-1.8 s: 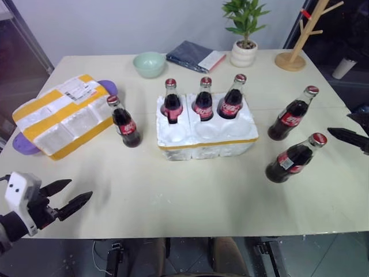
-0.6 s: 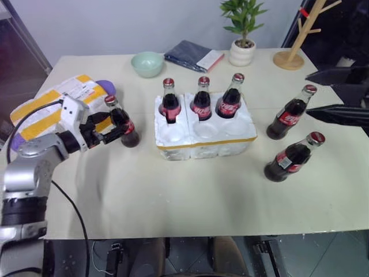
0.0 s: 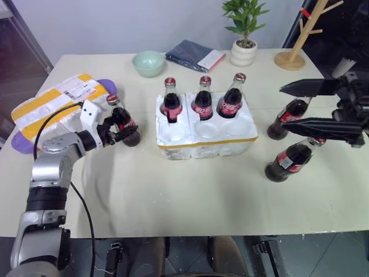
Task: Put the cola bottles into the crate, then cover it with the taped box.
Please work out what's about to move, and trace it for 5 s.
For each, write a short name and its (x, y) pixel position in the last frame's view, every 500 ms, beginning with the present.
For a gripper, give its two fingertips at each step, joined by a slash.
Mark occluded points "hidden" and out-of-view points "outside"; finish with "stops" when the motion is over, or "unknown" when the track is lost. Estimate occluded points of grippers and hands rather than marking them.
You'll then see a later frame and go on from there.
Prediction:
glass cola bottle: (125, 123) (118, 95) (146, 95) (168, 114) (171, 123) (172, 124) (172, 124) (172, 124) (170, 124) stops
glass cola bottle: (293, 159) (293, 159) (293, 159) (293, 159) (293, 159) (293, 159) (293, 159) (295, 157) (293, 110) (237, 96) (207, 117)
left gripper: (122, 115)/(138, 127) (123, 92)/(137, 106) (153, 91)/(162, 108) (172, 108)/(181, 129) (160, 94)/(164, 118) (164, 107)/(163, 136) (177, 125)/(175, 155) (181, 124)/(180, 154) (179, 119)/(181, 148) (163, 106)/(169, 134) (161, 104)/(170, 131)
right gripper: (279, 90)/(281, 125) (274, 99)/(274, 132) (276, 102)/(273, 134) (280, 104)/(273, 135) (308, 101)/(299, 131) (323, 144)/(306, 165) (313, 164)/(289, 174) (303, 154)/(279, 159) (284, 112)/(263, 118) (231, 97)/(214, 106) (208, 110)/(194, 124)

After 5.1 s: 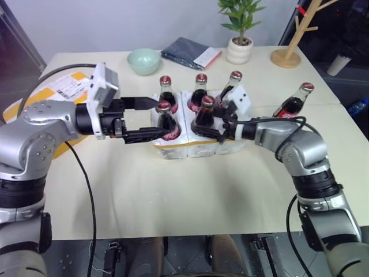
glass cola bottle: (288, 114) (288, 114) (288, 114) (288, 114) (296, 90) (258, 92) (237, 109) (231, 118) (232, 119) (237, 119) (237, 119)
left gripper: (161, 104)/(171, 131) (177, 93)/(183, 125) (195, 99)/(199, 132) (194, 100)/(198, 133) (191, 99)/(196, 131) (186, 98)/(191, 130) (181, 99)/(188, 130) (150, 103)/(161, 132) (64, 100)/(92, 125) outside (20, 134)/(27, 142)
right gripper: (206, 111)/(192, 128) (301, 116)/(279, 125) (307, 120)/(282, 125) (294, 107)/(274, 114) (295, 84)/(277, 90) (255, 86)/(238, 95) (235, 103)/(219, 116) (241, 105)/(225, 122) (284, 86)/(274, 110) (273, 103)/(272, 135) (279, 104)/(280, 145)

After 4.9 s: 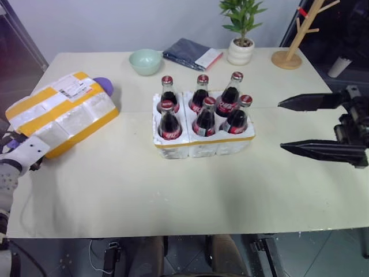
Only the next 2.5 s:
white foam box with yellow tape and purple handles: (63, 114) (59, 104) (95, 61) (199, 46) (211, 91) (208, 100)
left gripper: (21, 136)/(28, 144) (18, 126)/(25, 134) (43, 81)/(48, 88) (123, 58)/(127, 67) (144, 92)/(146, 100) (123, 133)/(124, 163)
right gripper: (277, 104)/(280, 145) (284, 104)/(281, 141) (285, 108)/(279, 141) (282, 110)/(273, 140) (283, 102)/(273, 132) (280, 106)/(269, 134)

